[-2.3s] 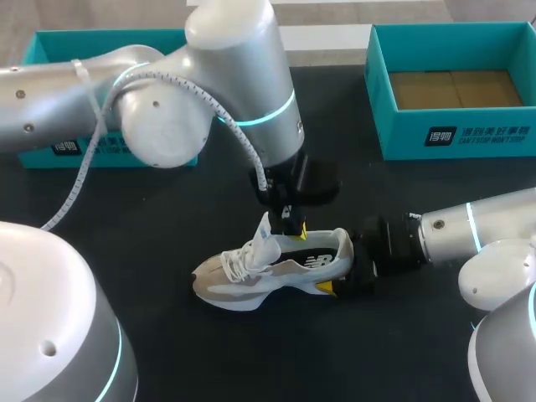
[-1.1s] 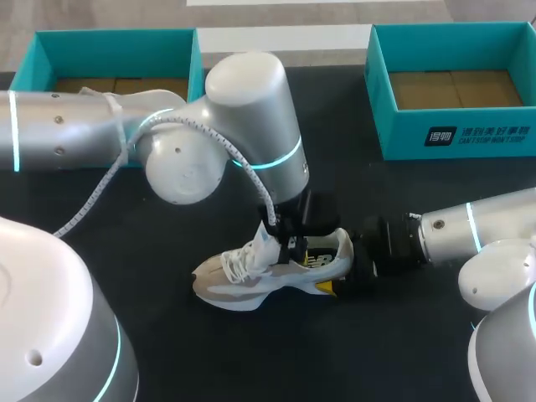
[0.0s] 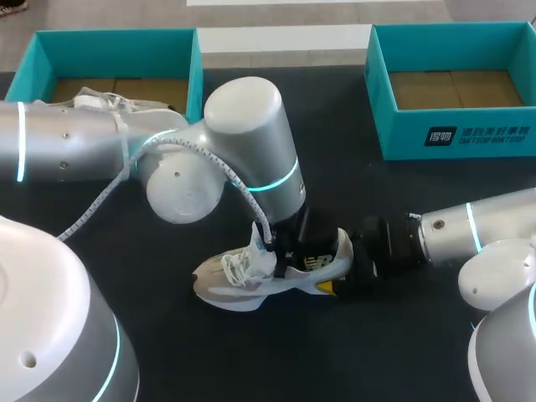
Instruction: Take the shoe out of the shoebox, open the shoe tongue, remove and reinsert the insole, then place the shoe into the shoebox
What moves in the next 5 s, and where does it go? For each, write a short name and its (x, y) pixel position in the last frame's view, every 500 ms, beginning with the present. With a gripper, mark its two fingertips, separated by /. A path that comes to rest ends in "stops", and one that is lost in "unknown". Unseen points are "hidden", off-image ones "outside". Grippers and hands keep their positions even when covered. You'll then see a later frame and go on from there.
blue and black insole: (278, 269) (279, 266) (279, 264) (280, 260) (284, 252) (289, 245) (298, 247) stops
robot's left gripper: (300, 272)/(297, 282) (299, 276)/(298, 278) (296, 266)/(295, 268) (287, 254)/(287, 256) (291, 241)/(290, 242) (303, 229)/(303, 230) (316, 233)/(315, 240) (316, 229)/(314, 248) (315, 229)/(316, 248) (316, 230)/(319, 250) (320, 232)/(323, 245)

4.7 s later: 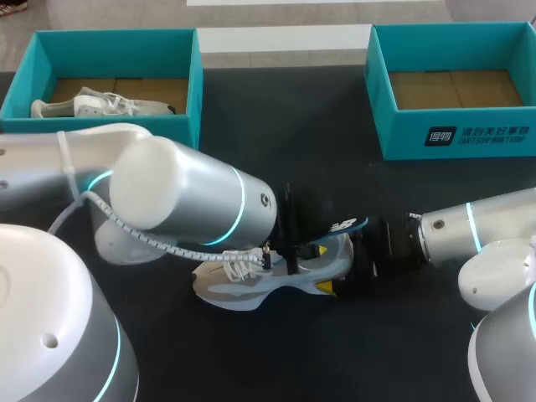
blue and black insole: (298, 247) (302, 246) (306, 241) (313, 220) (320, 196) (324, 172) (315, 151) (310, 149) (300, 142) (295, 145) (302, 141)
robot's left gripper: (318, 231)/(321, 250) (322, 237)/(323, 242) (328, 231)/(329, 234) (329, 218)/(330, 221) (340, 195)/(340, 198) (341, 149)/(341, 152) (325, 133)/(324, 135) (320, 128)/(320, 129) (306, 112)/(305, 112) (301, 100)/(300, 99) (307, 97)/(307, 97)

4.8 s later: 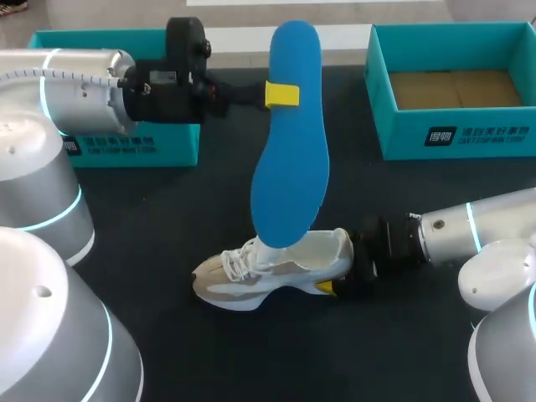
blue and black insole: (291, 142) (319, 138) (319, 130) (311, 119) (305, 115) stops
robot's left gripper: (299, 99)/(298, 99) (328, 91)/(328, 91) (334, 84)/(334, 84) (320, 70)/(320, 69) stops
robot's right gripper: (316, 289)/(317, 253) (316, 288)/(317, 253) (316, 289)/(317, 253) (316, 289)/(317, 253) (316, 289)/(317, 253) (316, 289)/(317, 253) (316, 289)/(317, 253) (316, 291)/(316, 252) (317, 288)/(318, 250) (321, 284)/(321, 246) (330, 277)/(329, 238)

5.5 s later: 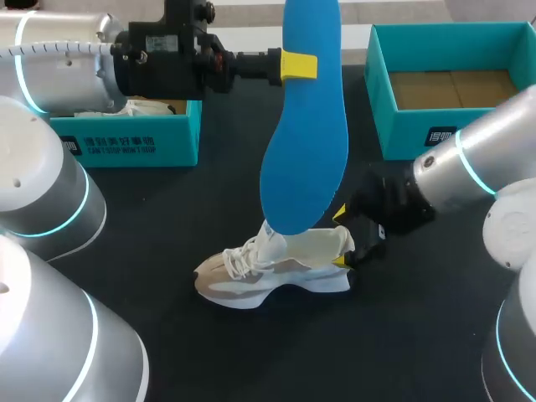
beige and white sneaker: (276, 268) (276, 268) (276, 268) (276, 268) (276, 268) (276, 268) (276, 269) (275, 261) (275, 243) (280, 237) (283, 237)
robot's right gripper: (336, 266)/(337, 227) (336, 265)/(335, 224) (346, 259)/(340, 217) (342, 259)/(337, 217) (328, 248)/(325, 207) (309, 254)/(305, 216) (303, 253)/(301, 237) (303, 246)/(303, 245) (306, 239)/(307, 238) (311, 239)/(312, 238) (309, 256)/(311, 256)

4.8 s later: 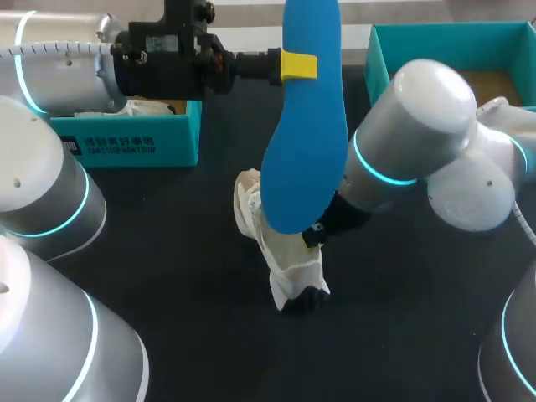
beige and white sneaker: (281, 237) (285, 237) (288, 239) (287, 244) (287, 248) stops
robot's left gripper: (316, 72)/(316, 71) (316, 72)/(316, 71) (316, 72)/(316, 71) (316, 72)/(316, 71) (316, 72)/(316, 71) (316, 72)/(316, 71) (316, 72)/(316, 71) (316, 72)/(316, 71) (316, 72)/(316, 71) (316, 72)/(316, 71) (308, 88)/(308, 89)
robot's right gripper: (307, 251)/(309, 251) (309, 255)/(311, 255) (312, 261)/(313, 261) (310, 267)/(316, 268) (297, 261)/(332, 262) (309, 243)/(341, 245) (304, 216)/(332, 228) (318, 189)/(331, 214) (325, 181)/(335, 207) (328, 159)/(332, 189) (327, 157)/(332, 188)

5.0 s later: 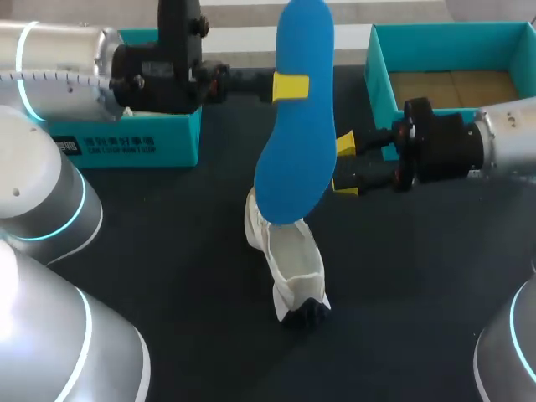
blue and black insole: (298, 119) (275, 126) (267, 130) (268, 146) (270, 162) (270, 170) (268, 190) (275, 196) (283, 197) (288, 194) (290, 194)
robot's left gripper: (308, 88)/(308, 89) (278, 119)/(278, 121) (272, 125)/(272, 129) (268, 152)/(268, 155) (273, 168)/(273, 170) (273, 176)/(273, 179) (268, 206)/(268, 208) (275, 217)/(275, 218) (290, 221)/(289, 222) (293, 220)/(293, 222) (279, 211)/(277, 226)
robot's right gripper: (327, 157)/(332, 188) (327, 157)/(332, 187) (327, 157)/(332, 187) (327, 157)/(332, 187) (327, 157)/(332, 187) (327, 157)/(332, 187) (325, 156)/(329, 188) (306, 158)/(310, 192) (291, 166)/(293, 184) (289, 177)/(289, 179) (293, 179)/(293, 181)

